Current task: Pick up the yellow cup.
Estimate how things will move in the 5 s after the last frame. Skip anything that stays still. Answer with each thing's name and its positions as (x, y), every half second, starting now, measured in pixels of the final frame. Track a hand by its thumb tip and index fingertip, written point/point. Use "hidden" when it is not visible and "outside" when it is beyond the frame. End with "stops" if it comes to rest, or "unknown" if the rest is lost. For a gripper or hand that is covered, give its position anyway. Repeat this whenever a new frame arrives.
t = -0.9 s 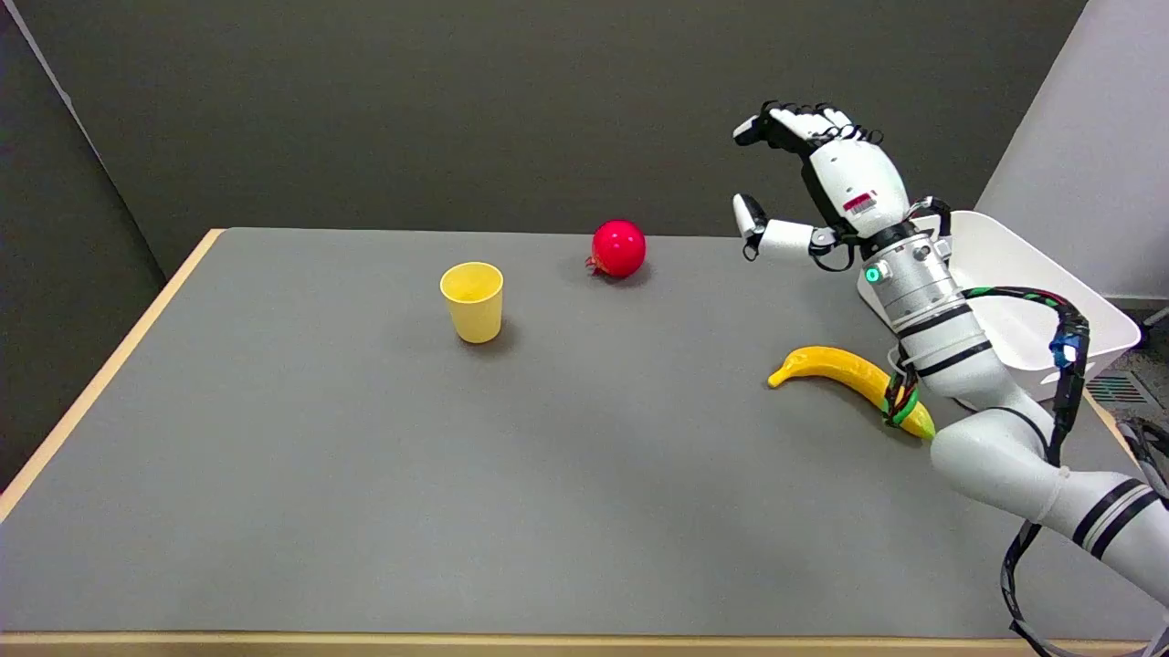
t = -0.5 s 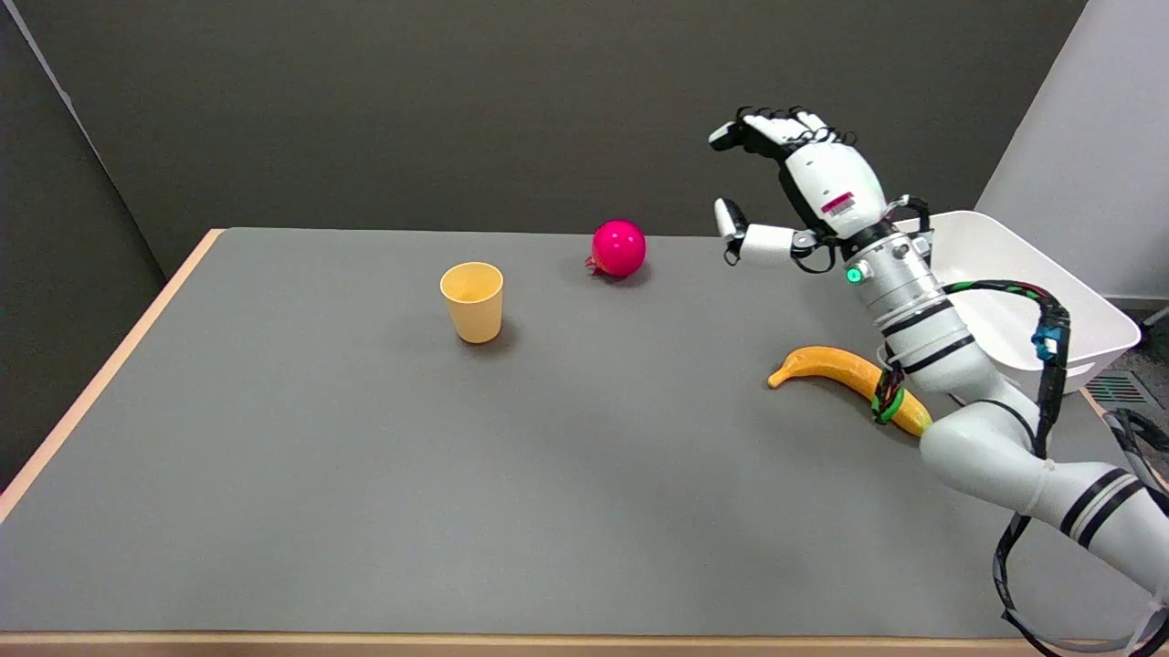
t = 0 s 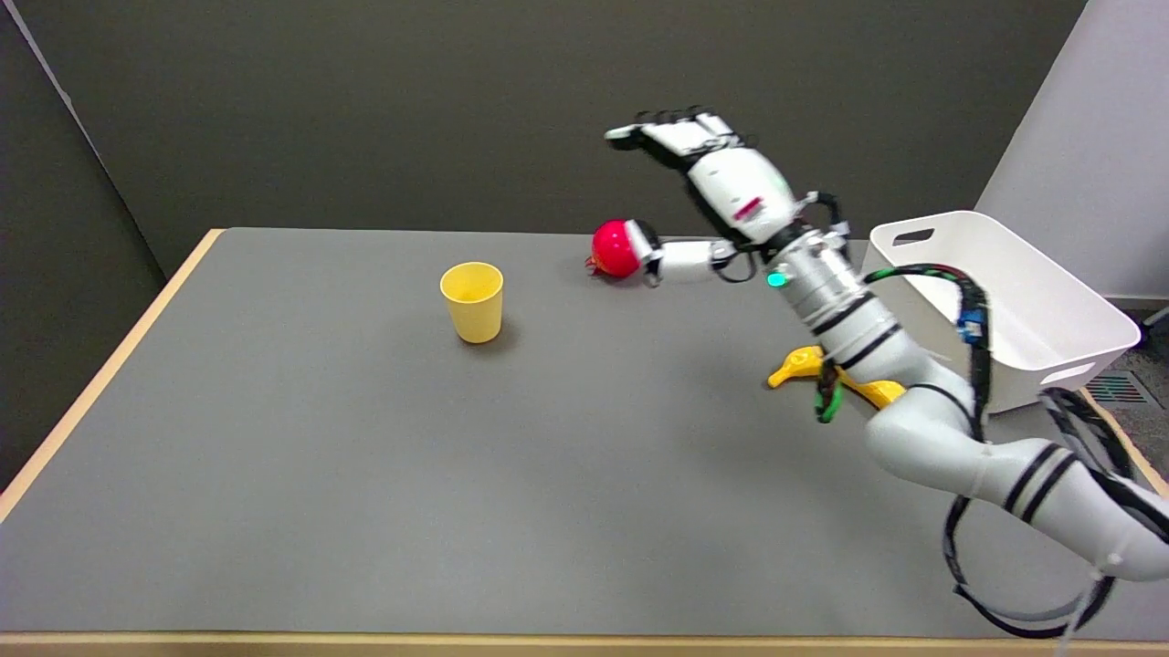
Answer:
five-fingered robot hand: (632, 223)/(608, 137) (538, 261)/(511, 177) (481, 293)/(453, 214) (478, 315)/(452, 246) (475, 331)/(454, 274) (478, 323)/(466, 282) (480, 315)/(478, 291) (483, 305)/(488, 295) (487, 294)/(487, 277) (492, 299)/(474, 247) (488, 316)/(473, 253)

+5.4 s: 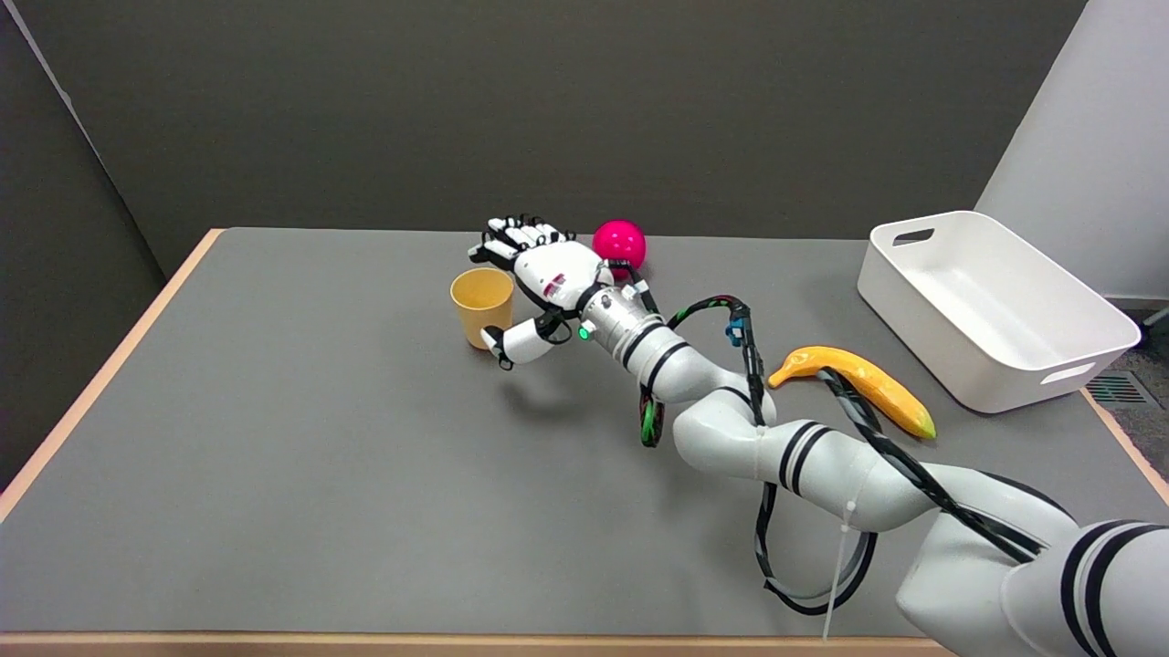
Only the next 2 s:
yellow cup: (482, 308) (485, 306) (512, 302) stops
five-fingered robot hand: (484, 330)/(471, 257) (498, 338)/(487, 277) (509, 331)/(506, 293) (511, 321)/(507, 288) (511, 316)/(506, 283)

